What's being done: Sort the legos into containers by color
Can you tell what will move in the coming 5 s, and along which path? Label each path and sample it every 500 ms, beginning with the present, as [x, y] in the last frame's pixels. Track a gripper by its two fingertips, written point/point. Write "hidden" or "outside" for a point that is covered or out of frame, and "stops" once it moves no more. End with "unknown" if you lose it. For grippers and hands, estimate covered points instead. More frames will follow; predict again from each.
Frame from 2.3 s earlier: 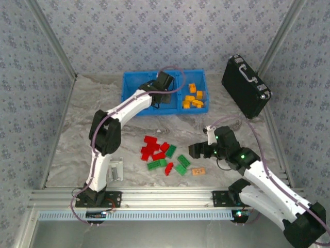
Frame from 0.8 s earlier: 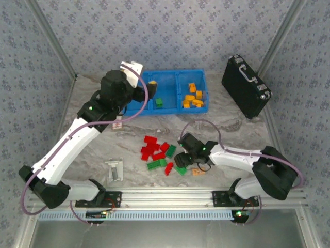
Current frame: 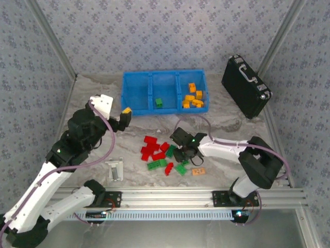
long green brick: [184, 161] [173, 125] [169, 99] stops
robot's left gripper: [105, 101]/[128, 109] [103, 119]/[124, 129] [106, 126]/[126, 136] [111, 127]/[130, 138] [111, 127]/[130, 138] [114, 128]/[132, 139] [113, 128]/[132, 139] [114, 128]/[132, 139] [114, 128]/[132, 139] [113, 128]/[132, 138] [110, 127]/[129, 136]
robot's right gripper: [178, 157]/[183, 155] [167, 119]/[172, 117] [163, 94]/[168, 93] [163, 96]/[173, 94] [164, 134]/[175, 127] [168, 157]/[182, 151] [177, 170]/[191, 163] [178, 171]/[190, 164] [178, 172]/[185, 168] [175, 152]/[180, 149] [163, 114]/[168, 112]

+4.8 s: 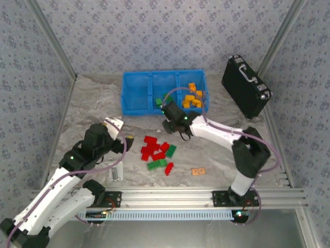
robot's right gripper: [168, 125]/[173, 123] [160, 104]/[164, 102] [159, 103]/[163, 101] [158, 105]/[167, 101] [153, 124]/[164, 117] [170, 151]/[182, 145] [168, 157]/[182, 148] [167, 156]/[180, 147] [169, 154]/[180, 146] [171, 153]/[179, 146] [169, 140]/[177, 134]

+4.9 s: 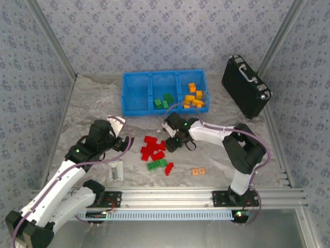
square red brick: [162, 145] [162, 145] [162, 145] [162, 145] [162, 145] [162, 145] [162, 145] [162, 145] [170, 125] [172, 120] [172, 119]
long red brick: [158, 156] [158, 156] [158, 156] hidden hidden hidden hidden hidden hidden hidden [166, 146]
robot's left gripper: [112, 128]/[130, 137] [113, 128]/[131, 137] [117, 128]/[133, 138] [135, 141]/[147, 155] [147, 157]/[154, 173] [151, 158]/[156, 172] [152, 157]/[157, 169] [153, 158]/[156, 166] [154, 159]/[156, 165] [154, 146]/[157, 152] [153, 108]/[157, 113]
robot's right gripper: [170, 147]/[178, 141] [161, 110]/[170, 105] [158, 94]/[167, 90] [157, 92]/[169, 87] [160, 94]/[173, 89] [176, 94]/[190, 89] [183, 94]/[197, 90] [185, 92]/[200, 89] [185, 93]/[200, 89] [185, 91]/[200, 87] [188, 96]/[202, 92]

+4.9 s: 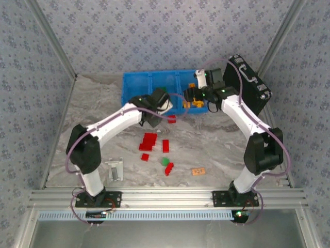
robot's left gripper: [152, 115]/[156, 120] [160, 96]/[164, 100] [158, 92]/[166, 98] [147, 73]/[158, 81] [122, 89]/[136, 98] [105, 104]/[121, 112] [108, 116]/[124, 124] [115, 134]/[129, 141] [119, 138]/[132, 145] [122, 139]/[135, 146] [124, 143]/[137, 147]
robot's right gripper: [187, 94]/[201, 90] [188, 108]/[203, 105] [176, 136]/[188, 131] [164, 155]/[175, 147] [160, 164]/[170, 156] [161, 168]/[170, 159] [163, 167]/[171, 160] [163, 164]/[168, 158] [158, 149]/[162, 145] [159, 107]/[164, 104] [164, 97]/[170, 95]

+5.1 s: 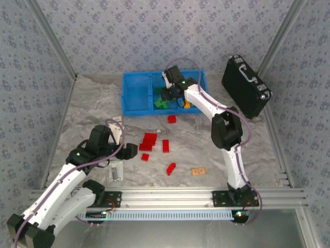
small red brick: [145, 157] [145, 157] [145, 157] hidden hidden hidden hidden hidden hidden [134, 102] [134, 102]
robot's left gripper: [124, 145]/[137, 148] [130, 155]/[144, 158] [134, 158]/[148, 162] [141, 155]/[152, 159] [141, 156]/[148, 158] [142, 150]/[148, 152] [134, 118]/[140, 120] [131, 100]/[137, 102] [132, 97]/[141, 98] [130, 88]/[140, 90] [120, 88]/[131, 90]
robot's right gripper: [164, 96]/[171, 94] [162, 94]/[173, 91] [165, 87]/[179, 82] [169, 90]/[183, 85] [173, 90]/[187, 86] [180, 91]/[194, 87] [186, 107]/[201, 104] [180, 139]/[194, 135] [171, 154]/[185, 149] [167, 165]/[181, 163] [166, 168]/[180, 166]

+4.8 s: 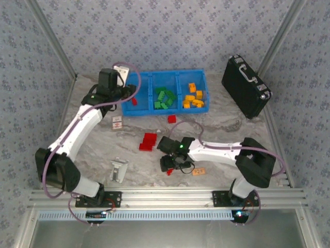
small red brick: [134, 102] [134, 102] [134, 102] [134, 102] [134, 102] [134, 102] [134, 102] [134, 102] [134, 99] [134, 92] [135, 85]
curved red brick: [171, 168] [170, 166] [169, 164] [169, 162] [169, 162] [169, 162] hidden hidden hidden hidden [135, 102]
robot's left gripper: [122, 85]/[132, 88] [116, 98]/[127, 101] [106, 102]/[118, 105] [105, 121]/[116, 123] [107, 122]/[119, 125] [107, 122]/[119, 125] [107, 124]/[119, 127] [104, 129]/[123, 131] [103, 129]/[121, 130] [104, 130]/[122, 130] [109, 132]/[127, 132]
robot's right gripper: [166, 168]/[180, 165] [168, 169]/[177, 168] [168, 163]/[173, 162] [156, 135]/[163, 133] [161, 161]/[175, 155] [165, 164]/[174, 160] [164, 162]/[168, 160] [145, 120]/[149, 118] [141, 103]/[144, 102] [138, 100]/[144, 98] [142, 101]/[149, 99]

